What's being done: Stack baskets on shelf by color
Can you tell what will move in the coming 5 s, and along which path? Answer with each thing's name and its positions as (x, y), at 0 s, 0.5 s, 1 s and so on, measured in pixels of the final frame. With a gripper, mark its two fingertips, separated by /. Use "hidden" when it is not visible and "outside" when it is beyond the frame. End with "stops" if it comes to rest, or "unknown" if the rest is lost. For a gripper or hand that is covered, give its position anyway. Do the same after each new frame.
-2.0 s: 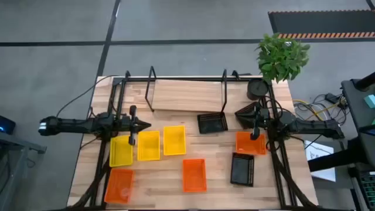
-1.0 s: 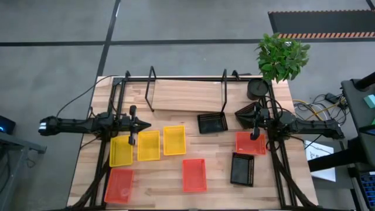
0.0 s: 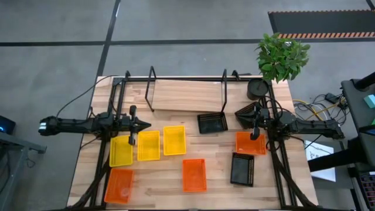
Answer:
yellow plastic basket: (175, 140) (175, 140) (175, 140) (175, 140) (175, 140) (175, 140) (175, 140) (175, 140) (175, 140) (175, 138) (171, 129)
robot's left gripper: (151, 126)/(151, 126) (151, 126)/(151, 126) (141, 115)/(141, 115) (143, 115)/(143, 115) (140, 113)/(140, 113) (138, 112)/(138, 112) stops
robot's right gripper: (235, 119)/(235, 118) (235, 119)/(235, 118) (237, 113)/(237, 112) (230, 113)/(230, 112) (211, 131)/(211, 130) (196, 139)/(196, 138) (179, 143)/(180, 137) (172, 154)/(173, 146) (171, 155)/(171, 149) (171, 152)/(171, 152) (169, 140)/(169, 140)

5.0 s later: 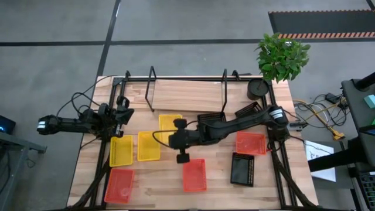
yellow plastic basket: (171, 129) (170, 98) (171, 92) (171, 93) (171, 94) (171, 94) (169, 93) (167, 92) (167, 92) (166, 92) (164, 91)
robot's right gripper: (169, 140)/(169, 140) (166, 110)/(166, 109) (167, 101)/(167, 101) (167, 103)/(167, 102) (167, 105)/(168, 100) (186, 97)/(187, 95) (180, 97)/(180, 97) (176, 92)/(176, 92) (180, 87)/(180, 87) (176, 91)/(176, 91) (173, 89)/(173, 89)

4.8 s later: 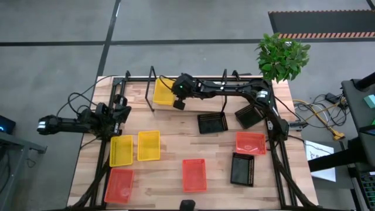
black plastic basket: (212, 123) (212, 123) (212, 123) (212, 123) (212, 123) (212, 123) (212, 123) (212, 123) (212, 122) (207, 116) (200, 105)
robot's left gripper: (134, 109)/(134, 109) (134, 109)/(134, 109) (139, 110)/(139, 110) (147, 111)/(147, 111) (172, 118)/(172, 118) (189, 131)/(189, 131) (196, 129)/(195, 129) (200, 125)/(198, 128) (201, 126)/(197, 130) (200, 132)/(200, 132) (201, 136)/(201, 136)
robot's right gripper: (175, 90)/(175, 90) (178, 90)/(178, 90) (186, 114)/(186, 114) (196, 134)/(196, 134) (211, 131)/(211, 131) (221, 131)/(221, 131) (227, 130)/(227, 130) stops

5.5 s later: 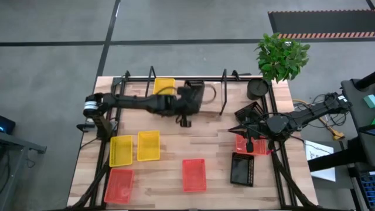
black plastic basket: (193, 94) (188, 92) stops
robot's left gripper: (194, 106)/(194, 106) (191, 100)/(191, 100) (190, 100)/(190, 100) (189, 100)/(189, 101) (189, 100)/(189, 101) (190, 120)/(190, 120) (175, 115)/(175, 115) (169, 113)/(169, 113) (165, 111)/(165, 111) stops
robot's right gripper: (228, 131)/(228, 131) (228, 131)/(228, 131) (228, 131)/(228, 131) (228, 131)/(228, 131) (228, 131)/(228, 131) (220, 131)/(220, 131) (199, 135)/(199, 135) (187, 112)/(187, 112) (189, 99)/(189, 99) (190, 99)/(190, 99) (193, 100)/(193, 100)

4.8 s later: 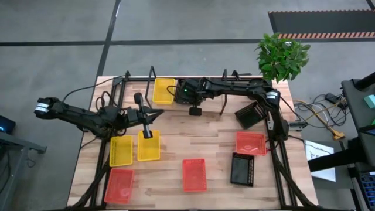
orange plastic basket: (194, 175) (194, 175) (194, 175) (194, 175) (194, 175) (194, 175) (194, 174) (194, 171) (194, 171) (192, 162) (191, 132)
robot's left gripper: (163, 110)/(163, 110) (163, 110)/(163, 110) (163, 109)/(163, 110) (164, 112)/(164, 112) (164, 113)/(164, 113) (165, 115)/(165, 115) stops
robot's right gripper: (191, 100)/(191, 100) (193, 100)/(193, 100) (191, 106)/(191, 106) (194, 151)/(194, 151) (197, 183)/(197, 177) (196, 192)/(196, 182) (196, 191)/(196, 182) (196, 190)/(196, 181) (195, 188)/(195, 184) (195, 180)/(195, 180) (196, 147)/(196, 146)

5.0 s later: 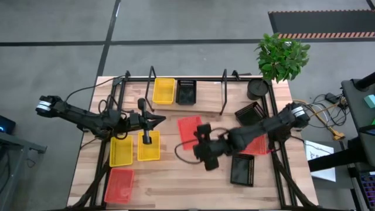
orange plastic basket: (191, 132) (193, 102) (200, 94) (205, 86) (209, 88) (209, 90) stops
robot's left gripper: (165, 117)/(165, 117) (166, 118)/(166, 118) (166, 118)/(166, 118) (166, 118)/(166, 118) (165, 117)/(165, 117) (165, 117)/(165, 117) (165, 117)/(165, 117) (165, 117)/(165, 117) (166, 118)/(166, 118) (177, 129)/(177, 129) (177, 148)/(177, 148)
robot's right gripper: (196, 147)/(196, 146) (196, 116)/(196, 116) (201, 105)/(201, 105) (206, 97)/(206, 97) (209, 99)/(209, 98) (209, 100)/(209, 99) (209, 100)/(209, 98) (207, 101)/(208, 99) (208, 122)/(208, 122) (211, 137)/(211, 137) (219, 135)/(219, 135)

